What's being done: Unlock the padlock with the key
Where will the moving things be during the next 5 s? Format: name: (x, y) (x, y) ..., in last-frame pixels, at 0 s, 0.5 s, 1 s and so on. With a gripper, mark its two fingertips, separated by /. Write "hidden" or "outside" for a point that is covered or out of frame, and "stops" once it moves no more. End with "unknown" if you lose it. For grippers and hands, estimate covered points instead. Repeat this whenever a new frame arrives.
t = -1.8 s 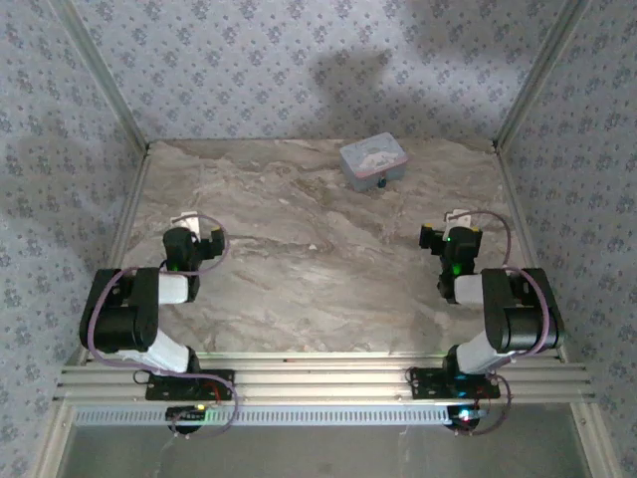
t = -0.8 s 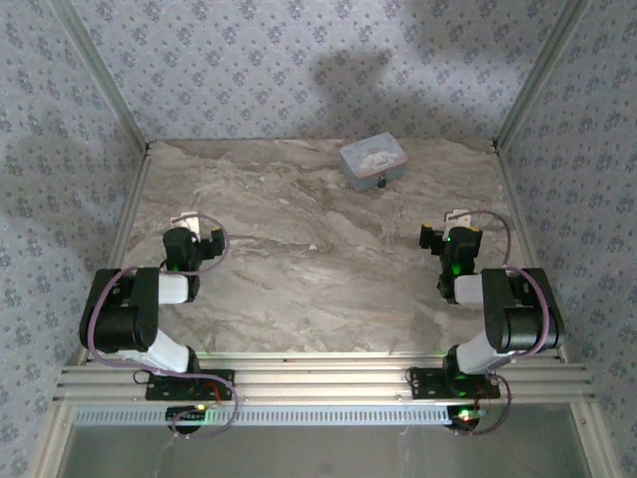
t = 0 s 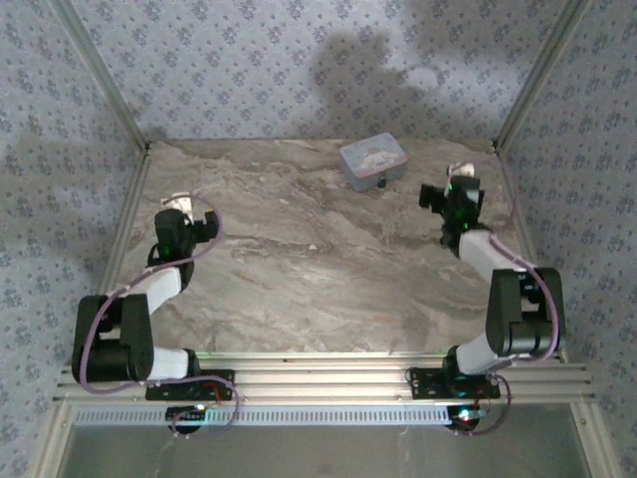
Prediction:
light blue tin box with pink trim: (373, 161) (373, 161) (361, 180) (348, 198) (352, 202) (355, 206) (358, 210) stops
small teal padlock: (381, 182) (381, 182) (371, 200) (360, 217) (358, 222) (356, 228) (353, 233) stops
robot's left gripper: (174, 216)/(208, 211) (207, 202)/(236, 196) (227, 216)/(254, 209) (246, 218)/(270, 209) (289, 229)/(304, 221) (319, 202)/(331, 195) (316, 206)/(331, 200) (228, 162)/(241, 154) (223, 174)/(232, 170) (222, 180)/(229, 176) (225, 180)/(226, 179)
robot's right gripper: (430, 188)/(465, 192) (361, 143)/(392, 141) (354, 165)/(380, 162) (330, 199)/(357, 198) (357, 161)/(385, 168) (361, 191)/(378, 196) (374, 207)/(399, 215) (384, 194)/(413, 202) (382, 205)/(412, 213) stops

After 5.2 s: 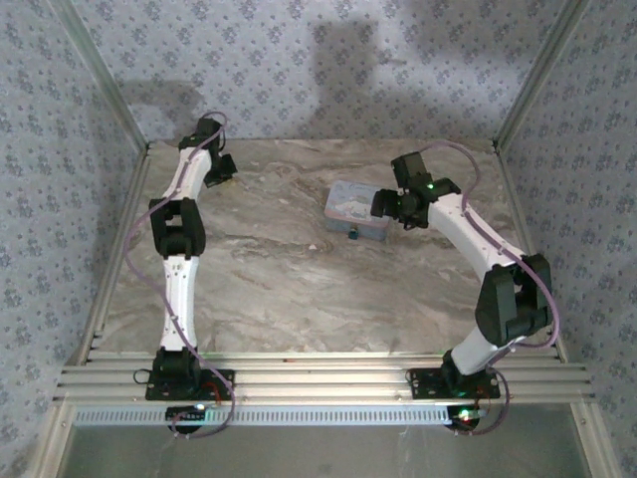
small silver key: (230, 180) (255, 211) (275, 208) (295, 204) (305, 202) (310, 203) (319, 206) (329, 212) stops
robot's left gripper: (226, 180)/(226, 180) (252, 208)/(253, 208) (277, 203)/(277, 203) (298, 204)/(298, 204) (304, 200)/(304, 200) (309, 205)/(309, 205) (307, 202)/(310, 204) (305, 200)/(318, 214) (322, 198)/(333, 217) (334, 206)/(343, 225) (333, 207)/(340, 219)
robot's right gripper: (380, 209)/(410, 216) (385, 227)/(413, 237) (379, 231)/(405, 243) (349, 214)/(364, 218) (323, 198)/(333, 200) (314, 196)/(321, 197) (315, 196)/(315, 196) (339, 192)/(339, 192) (340, 198)/(340, 198) (340, 198)/(340, 198) (340, 203)/(340, 203)

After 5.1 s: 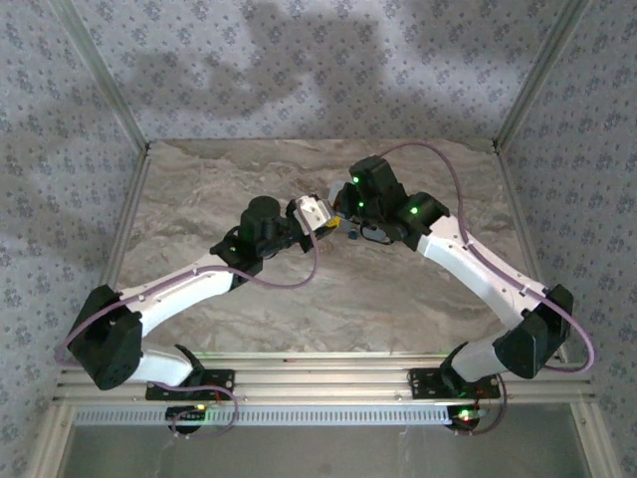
small silver key: (333, 214) (332, 214) hidden (331, 206) (328, 208) (328, 203) (327, 198) (326, 195) (322, 198) (323, 201) (323, 208)
robot's left gripper: (333, 208)/(338, 217) (332, 213)/(333, 213) (304, 197)/(304, 197) (326, 207)/(326, 207) (331, 211)/(331, 211) (323, 204)/(325, 211) (292, 202)/(301, 207) (307, 199)/(309, 203) (317, 197)/(318, 200) (321, 200)/(321, 201) (320, 203)/(320, 203)
robot's right gripper: (339, 203)/(339, 203) (333, 201)/(344, 207) (374, 186)/(387, 194) (339, 198)/(351, 198) (332, 202)/(334, 202) (331, 201)/(331, 201) (322, 204)/(322, 204) (326, 184)/(326, 184) (321, 186)/(321, 186) (320, 187)/(320, 187) (317, 187)/(327, 185)

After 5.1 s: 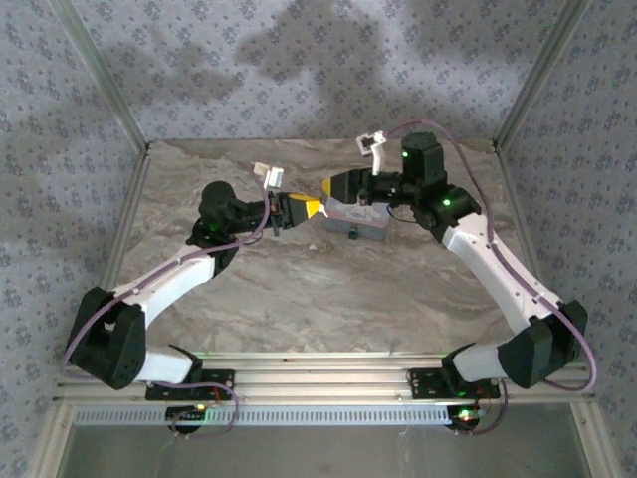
light blue tin box with pink trim: (358, 210) (358, 210) (358, 210) (358, 210) (359, 209) (359, 208) (358, 207) (358, 207) (357, 207) (349, 212) (337, 220)
small silver key: (323, 210) (305, 205) (291, 226) (290, 230) (290, 234) (290, 235) (290, 237) (295, 242) (302, 246) (306, 250) (307, 256)
robot's left gripper: (319, 204)/(319, 204) (300, 206)/(300, 206) (286, 231)/(286, 231) (286, 240)/(286, 240) (285, 240)/(285, 240) (284, 241)/(284, 241) (284, 242)/(285, 242) (291, 250)/(291, 250) (296, 252)/(296, 252) (304, 257)/(304, 257) (302, 262)/(302, 262)
robot's right gripper: (324, 185)/(334, 183) (357, 210)/(372, 214) (344, 242)/(358, 245) (345, 235)/(360, 239) (352, 228)/(368, 232) (350, 227)/(368, 230) (344, 227)/(360, 230) (348, 229)/(359, 231) (351, 229)/(357, 229) (341, 237)/(347, 237) (331, 251)/(336, 251)

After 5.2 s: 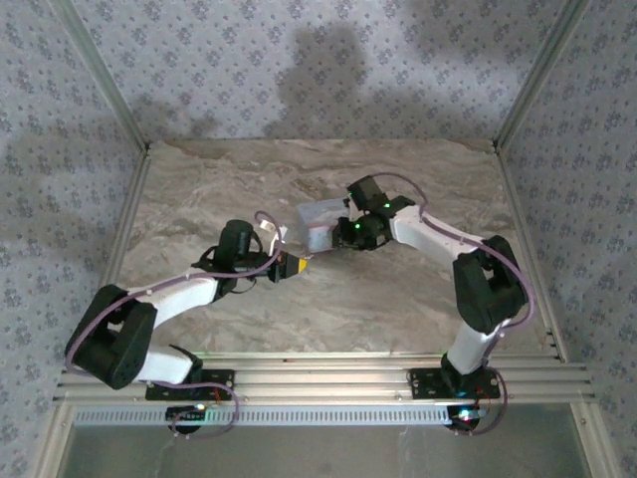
light blue tin box with pink trim: (332, 223) (349, 222) (343, 227) (342, 227) (342, 226) (341, 224) (340, 222) (340, 225) (343, 223) stops
small silver key: (308, 259) (313, 260) (321, 258) (324, 257) (326, 252) (327, 249) (328, 246) stops
robot's left gripper: (304, 263)/(304, 263) (307, 264)/(307, 264) (319, 262)/(320, 262) (319, 262)/(319, 262) (322, 256)/(322, 256) (322, 253)/(323, 253) (322, 249)/(323, 249) stops

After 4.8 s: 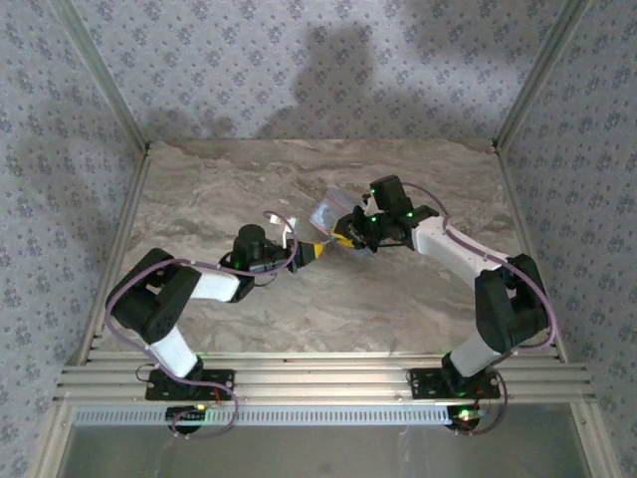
small teal padlock: (334, 238) (334, 238) (334, 237) (333, 237) (333, 237) (333, 237) (333, 238) (330, 244) (328, 251) (327, 260) (327, 264)
small silver key: (326, 243) (327, 243) (327, 242) (327, 242) (327, 242) (327, 241) (327, 242) (327, 248) (326, 254) (326, 264) (326, 268)
robot's left gripper: (321, 247)/(321, 247) (321, 246)/(321, 246) (322, 247)/(322, 247) (322, 247)/(322, 247) (322, 247)/(322, 247) (322, 245)/(322, 245) (323, 245)/(323, 245) (324, 245)/(324, 246) (323, 250)/(324, 250) (323, 266)/(323, 266) (326, 273)/(326, 273)
robot's right gripper: (334, 234)/(338, 237) (334, 234)/(337, 237) (334, 234)/(337, 237) (333, 234)/(336, 237) (333, 234)/(336, 237) (332, 234)/(336, 237) (332, 234)/(335, 237) (329, 236)/(333, 239) (325, 239)/(332, 245) (323, 255)/(333, 262) (325, 266)/(338, 274)

